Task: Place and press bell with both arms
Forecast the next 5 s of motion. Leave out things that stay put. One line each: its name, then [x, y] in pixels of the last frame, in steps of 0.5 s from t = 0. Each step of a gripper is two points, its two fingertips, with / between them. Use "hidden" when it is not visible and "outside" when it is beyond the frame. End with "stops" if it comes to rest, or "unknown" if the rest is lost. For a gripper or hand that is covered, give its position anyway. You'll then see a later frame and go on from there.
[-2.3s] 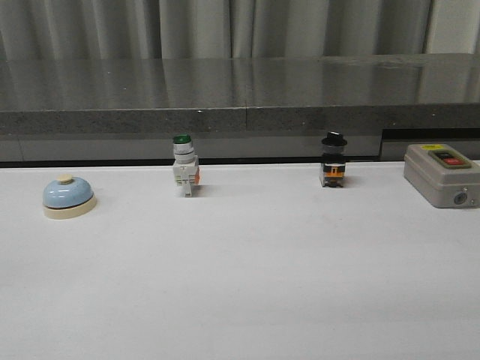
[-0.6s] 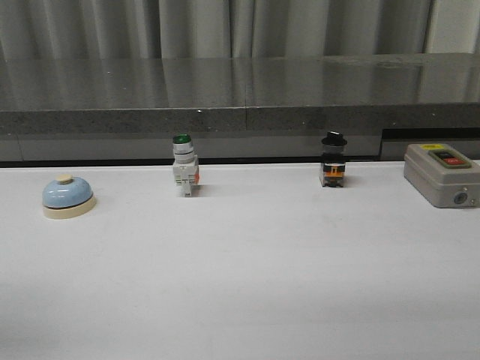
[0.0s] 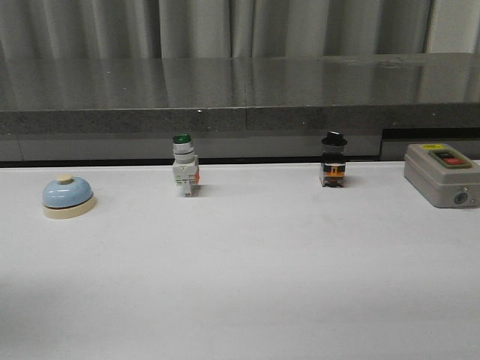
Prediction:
blue bell with cream base: [68, 197] [68, 197] [68, 197] [68, 197] [68, 197] [127, 197] [202, 197] [262, 201] [261, 220] [261, 239] [260, 254]
robot's left gripper: outside outside/[41, 89] [40, 152]/[90, 148] [47, 194]/[96, 192] [55, 202]/[88, 201] [53, 177]/[86, 177] [154, 124]/[186, 127] [253, 215]/[288, 229] [250, 246]/[286, 264] [242, 243]/[297, 268] [232, 99]/[295, 100]

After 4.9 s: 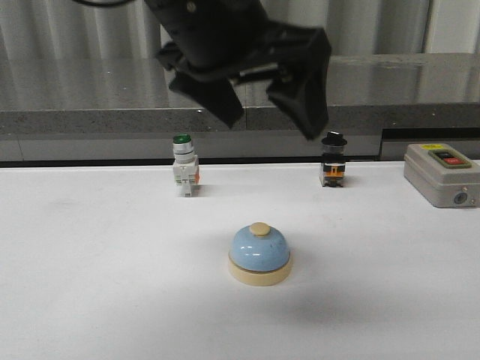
robot's left gripper: [248, 128]/[310, 135] [71, 56]/[132, 47] outside outside stops

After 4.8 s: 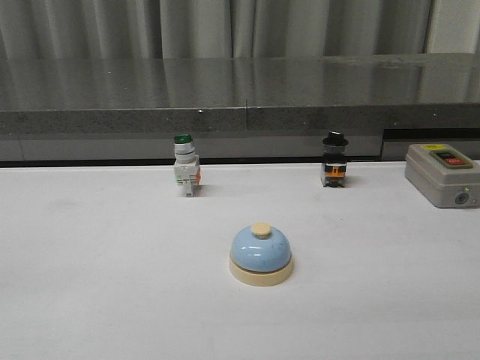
robot's right gripper: outside outside outside [421, 154]/[421, 154] [294, 192]/[294, 192] [261, 215]/[261, 215] [265, 219]/[265, 219] [346, 60]/[346, 60] outside outside outside

